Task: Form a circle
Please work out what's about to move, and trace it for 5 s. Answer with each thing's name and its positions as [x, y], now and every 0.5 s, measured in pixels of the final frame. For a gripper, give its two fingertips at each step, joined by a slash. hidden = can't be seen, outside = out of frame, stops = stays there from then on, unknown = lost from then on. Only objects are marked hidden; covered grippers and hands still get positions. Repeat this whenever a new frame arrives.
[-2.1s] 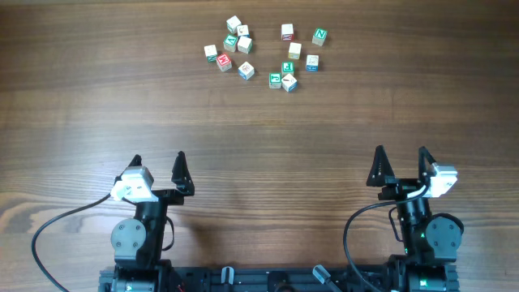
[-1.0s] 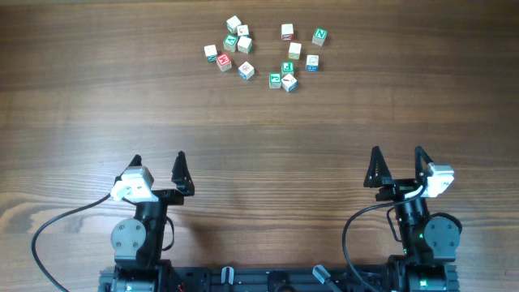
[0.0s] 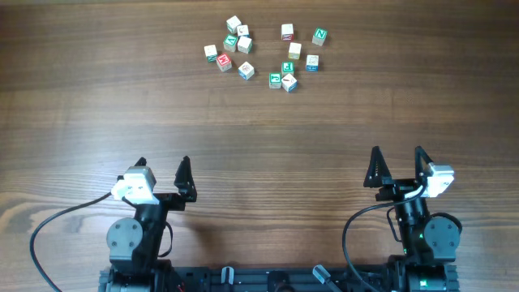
robot's left gripper: [145, 157]/[187, 157] [142, 145]/[185, 146] [140, 123]/[184, 122] [149, 124]/[192, 126] [150, 92]/[194, 89] [163, 99]/[204, 93] [199, 84]/[237, 72] [207, 61]/[238, 46] [212, 72]/[238, 57] [217, 69]/[228, 62] [203, 97]/[212, 94]

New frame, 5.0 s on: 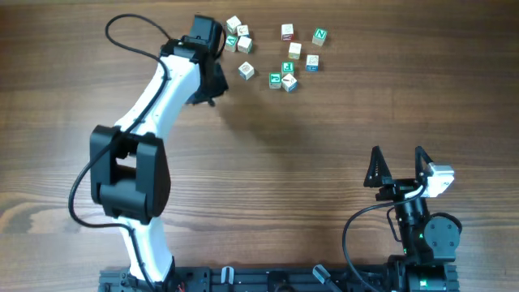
robot's left gripper: [203, 97]/[212, 94] [193, 153]/[201, 151] [165, 137]/[174, 131] [174, 151]/[185, 144] [160, 151]/[168, 142] [154, 150]/[174, 130] [213, 63]/[244, 46] [242, 76]/[262, 62] [226, 82]/[233, 78] [185, 113]/[190, 105] [178, 123]/[186, 97]

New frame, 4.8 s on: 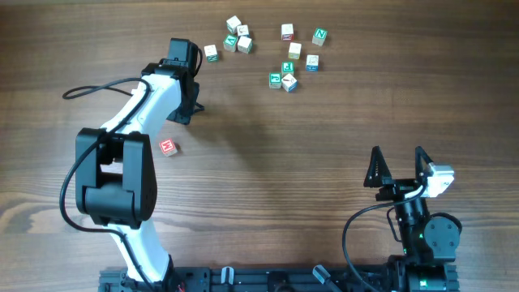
robot's left gripper: [179, 118]/[184, 102] [181, 115]/[190, 95] [185, 123]/[188, 116] [192, 84]/[205, 53] [243, 70]/[272, 53] [253, 78]/[285, 80] [246, 85]/[266, 86] [247, 91]/[253, 91] [213, 125]/[219, 124] [204, 138]/[210, 135] [219, 135]/[225, 132]
robot's right gripper: [377, 147]/[416, 148] [377, 147]/[416, 148] [377, 147]/[416, 148] [377, 147]/[416, 148] [377, 147]/[416, 148] [377, 147]/[416, 148] [377, 147]/[416, 148] [377, 147]/[416, 148] [377, 147]/[416, 148] [377, 147]/[416, 148] [395, 142]/[436, 150]

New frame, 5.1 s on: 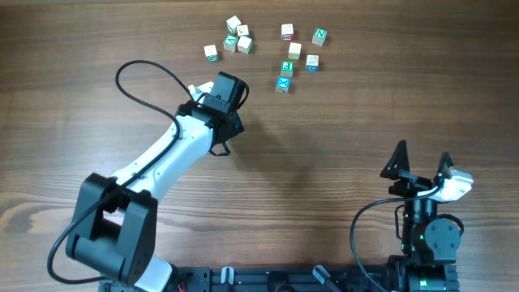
green letter block: hidden [218, 147] [218, 147] [218, 147] [218, 147] [217, 146] [216, 142] [217, 139] hidden [216, 122] [213, 123]
robot's left gripper: [218, 130]/[225, 127] [203, 135]/[238, 121] [141, 106]/[179, 81] [95, 158]/[122, 119] [95, 166]/[119, 126] [97, 167]/[121, 127] [98, 171]/[122, 131] [98, 171]/[122, 131] [102, 175]/[126, 136] [101, 171]/[125, 132] [102, 171]/[126, 132]
robot's right gripper: [403, 142]/[443, 154] [390, 141]/[401, 152] [341, 138]/[364, 144] [240, 142]/[269, 136] [214, 150]/[245, 140] [213, 152]/[230, 144] [208, 150]/[229, 139] [213, 142]/[226, 137] [202, 153]/[229, 135] [213, 134]/[233, 105] [213, 136]/[225, 118]

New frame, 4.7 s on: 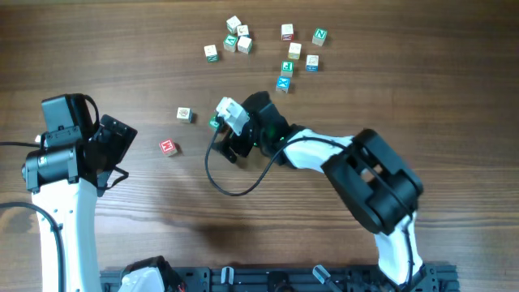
green letter block: [216, 122] [212, 124] [208, 125] [204, 127] [204, 122] [202, 122] stops
robot's right gripper: [211, 146]/[228, 117] [214, 132]/[224, 119] [214, 126]/[220, 118] [201, 133]/[209, 125] [201, 130]/[210, 122] [196, 134]/[206, 125] [192, 136]/[211, 120] [199, 120]/[230, 100] [221, 111]/[227, 107] [209, 121]/[211, 119] [209, 115]/[211, 113]

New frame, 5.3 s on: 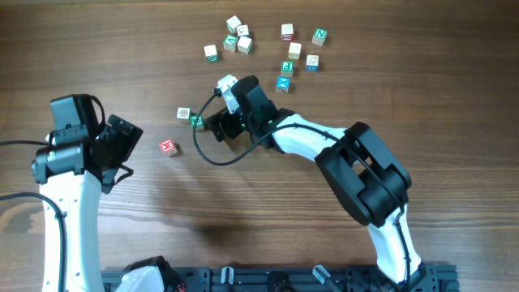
green letter block: [197, 122] [197, 122] [198, 122] [199, 121] hidden hidden [201, 111] stops
robot's right gripper: [206, 123]/[232, 105] [192, 137]/[218, 116] [191, 132]/[210, 117] [198, 127]/[208, 118] [201, 122]/[211, 112] [197, 123]/[206, 114] [201, 119]/[209, 110] [203, 118]/[225, 99] [227, 95]/[227, 95] [214, 99]/[214, 99] [247, 83]/[247, 83]

